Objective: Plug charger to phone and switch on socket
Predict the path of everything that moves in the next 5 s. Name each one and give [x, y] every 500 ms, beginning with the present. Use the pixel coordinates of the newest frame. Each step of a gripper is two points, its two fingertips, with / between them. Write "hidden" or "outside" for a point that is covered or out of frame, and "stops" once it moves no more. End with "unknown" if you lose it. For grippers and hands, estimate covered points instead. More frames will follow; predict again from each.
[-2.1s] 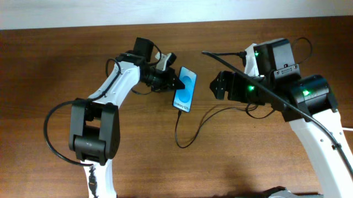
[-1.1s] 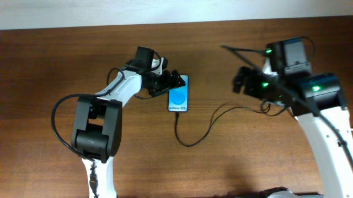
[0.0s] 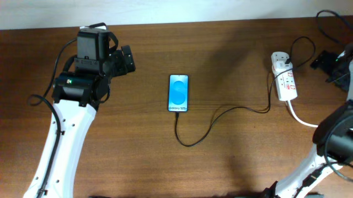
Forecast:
robot's right gripper: [315, 69]/[337, 85] [302, 72]/[322, 86] [292, 75]/[311, 88] [291, 74]/[309, 88] [289, 75]/[307, 89] [300, 79]/[323, 97] [268, 93]/[301, 101] [273, 123]/[309, 130] [267, 138]/[300, 140] [249, 127]/[279, 123] [247, 118]/[277, 111]

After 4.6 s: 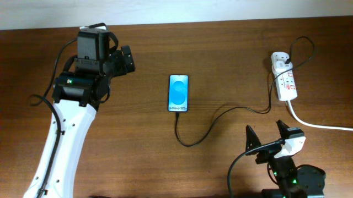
robot's left gripper: [95, 61]/[126, 54] [95, 61]/[126, 54] [95, 61]/[126, 54] [95, 61]/[126, 54] [95, 61]/[126, 54] [95, 61]/[126, 54] [95, 61]/[126, 54] [94, 79]/[125, 74] [88, 124]/[120, 118] [93, 119]/[124, 120] [98, 118]/[128, 120]
robot's right gripper: [248, 126]/[277, 121] [247, 117]/[277, 110] [246, 119]/[275, 114] [245, 121]/[274, 116] stops

